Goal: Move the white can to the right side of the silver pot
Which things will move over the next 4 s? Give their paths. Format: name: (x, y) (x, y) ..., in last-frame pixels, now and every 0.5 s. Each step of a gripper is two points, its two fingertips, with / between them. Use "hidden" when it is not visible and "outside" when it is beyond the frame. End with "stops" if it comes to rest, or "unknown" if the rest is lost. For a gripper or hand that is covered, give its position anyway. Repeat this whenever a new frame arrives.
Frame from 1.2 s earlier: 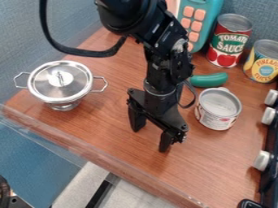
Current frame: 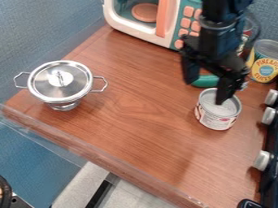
white can: (218, 109) (218, 109) (218, 109) (216, 111) (208, 113) (188, 113) (163, 114) (139, 114) (124, 114)
black robot gripper: (189, 83)/(219, 103) (221, 83)/(248, 105) (231, 83)/(256, 105) (227, 89)/(249, 112) (215, 97)/(233, 121) (197, 97)/(212, 122) (174, 98)/(187, 124) (149, 99)/(160, 126) (135, 99)/(146, 126)

